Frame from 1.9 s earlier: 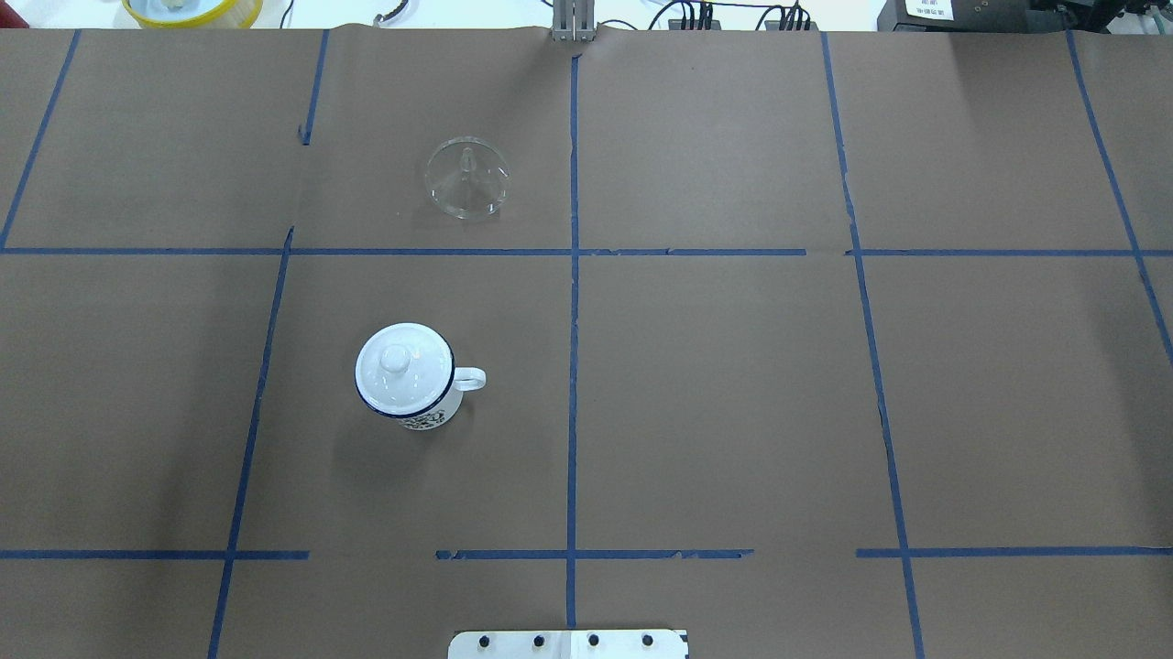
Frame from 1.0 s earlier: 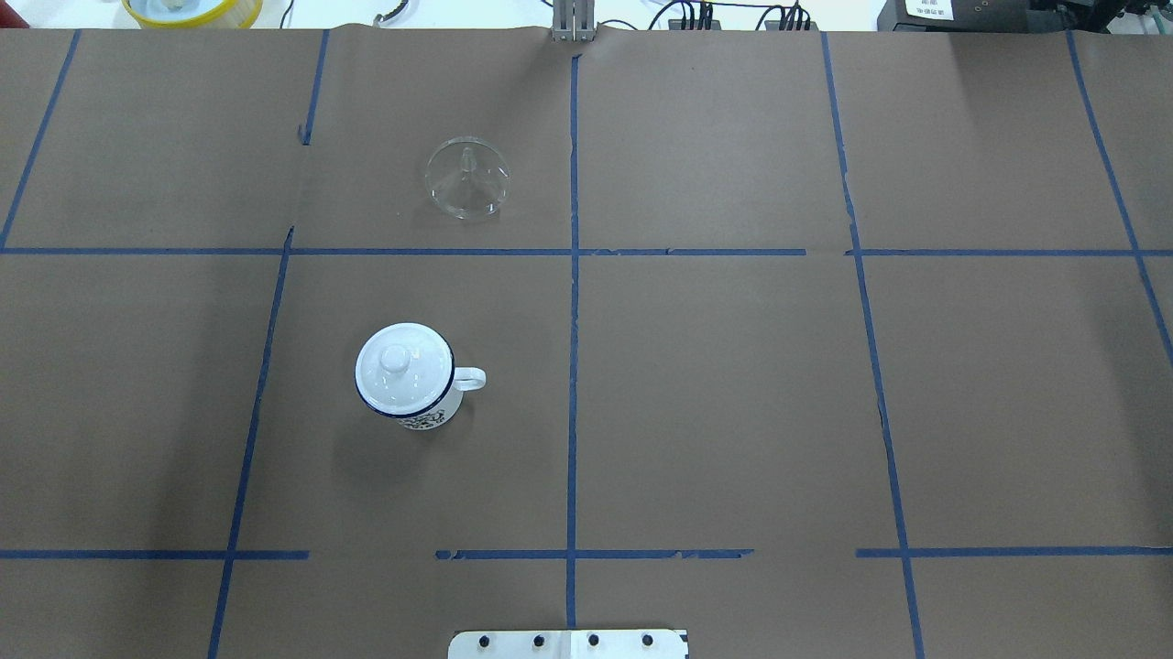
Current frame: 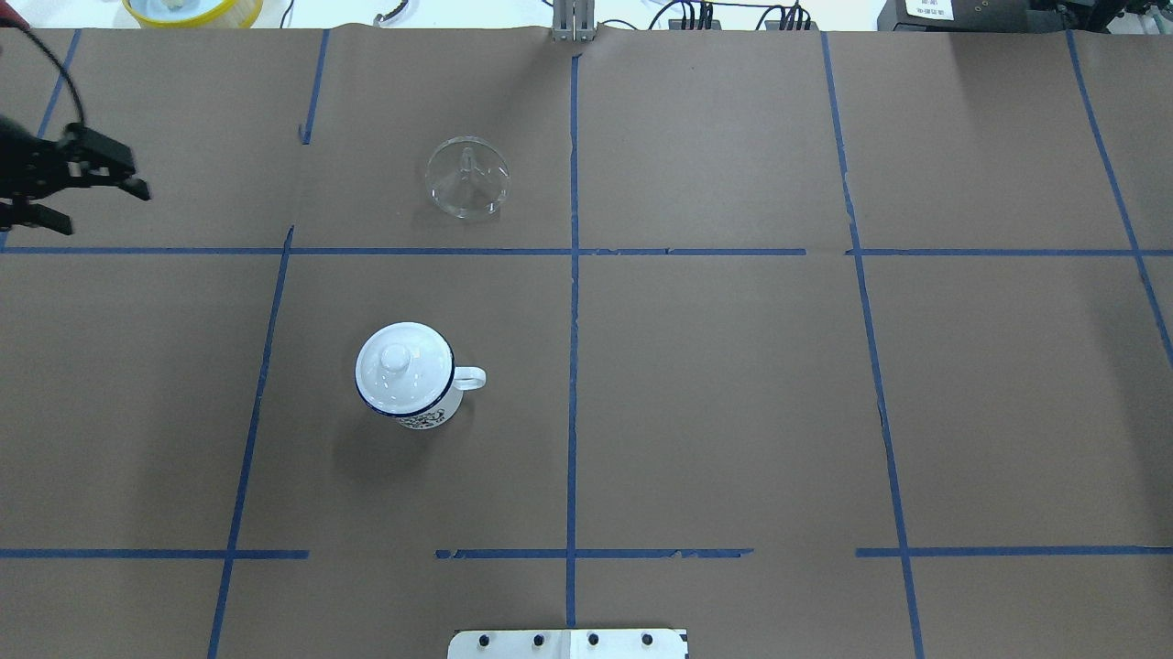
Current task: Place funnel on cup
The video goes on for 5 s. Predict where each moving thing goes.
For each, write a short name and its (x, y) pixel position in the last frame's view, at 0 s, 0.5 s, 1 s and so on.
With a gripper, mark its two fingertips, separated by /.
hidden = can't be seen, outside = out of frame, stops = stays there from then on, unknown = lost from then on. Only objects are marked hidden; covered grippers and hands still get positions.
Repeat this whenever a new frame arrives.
white lid with knob: (403, 368) (403, 368) (403, 368) (403, 368) (400, 366) (345, 362) (273, 416) (290, 446) (298, 459) stops
robot's left gripper: (163, 244)/(236, 209) (304, 314)/(374, 271) (357, 365)/(422, 323) (371, 375)/(423, 341) (380, 366)/(406, 349) (307, 345)/(337, 326) (248, 428)/(277, 411) (277, 461)/(303, 444) (276, 461)/(302, 446) (248, 461)/(307, 428) (243, 386)/(308, 330)

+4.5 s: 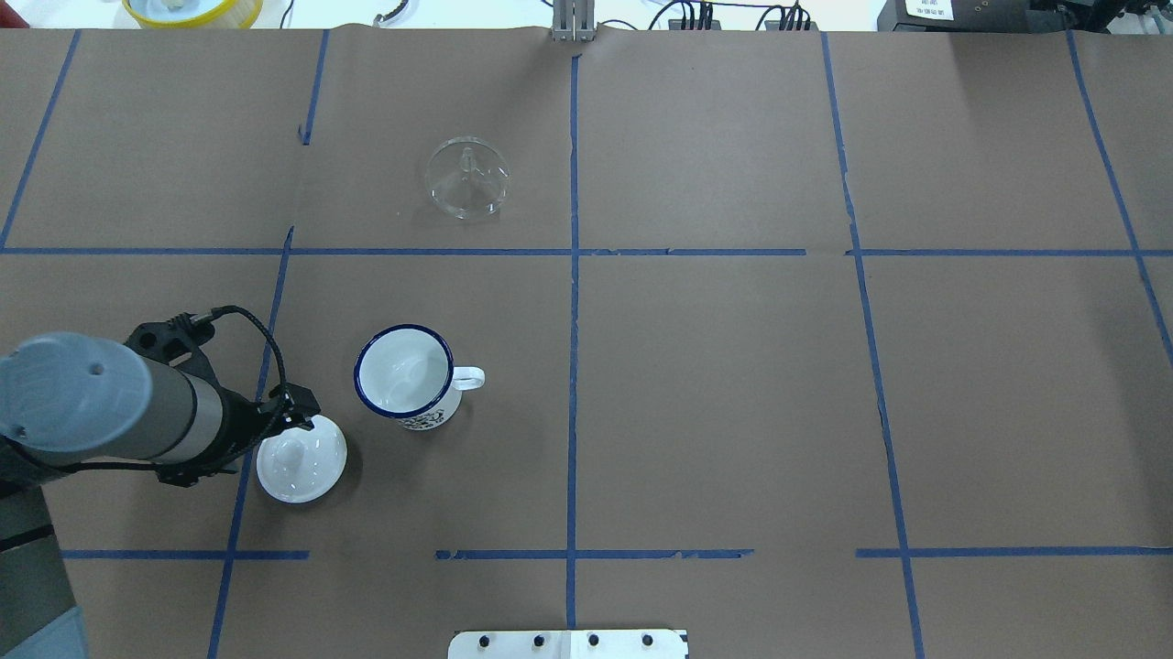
clear glass funnel: (467, 178) (467, 178) (467, 178) (467, 178) (467, 178) (467, 178) (468, 177) (468, 175) (469, 172) (452, 177) (409, 245)
robot's left gripper: (241, 459)/(304, 423) (255, 376)/(318, 319) (370, 276)/(407, 205) (443, 196)/(453, 123) (450, 153)/(449, 83) (455, 157)/(452, 89) (455, 158)/(452, 97) (461, 156)/(460, 119) (470, 130)/(470, 126) (469, 125)/(470, 120) (434, 217)/(436, 213)

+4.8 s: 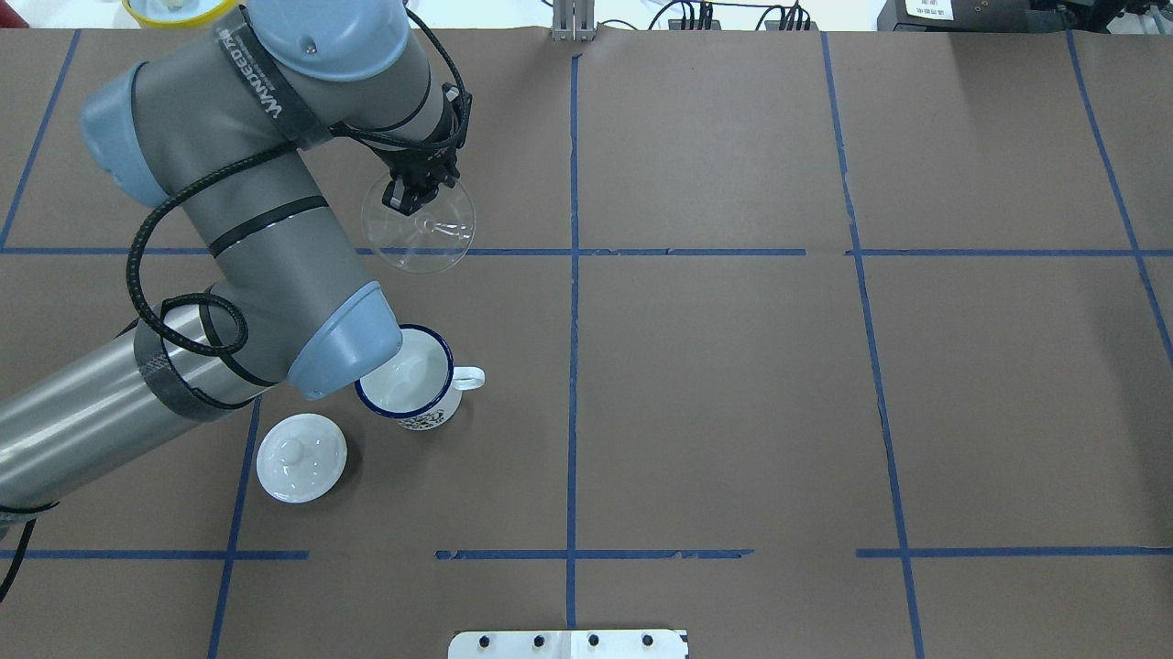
clear glass funnel: (420, 223) (391, 283) (382, 324) (392, 349) (394, 359) (399, 365) stops
robot's left gripper: (446, 182)/(448, 178) (422, 248)/(425, 244) (420, 289)/(424, 286) (430, 315)/(433, 312) (423, 329)/(426, 326) (431, 345)/(434, 343) (440, 348)/(444, 346) (439, 351)/(446, 346) (401, 349)/(463, 310) (252, 234)/(333, 207) outside/(58, 193)

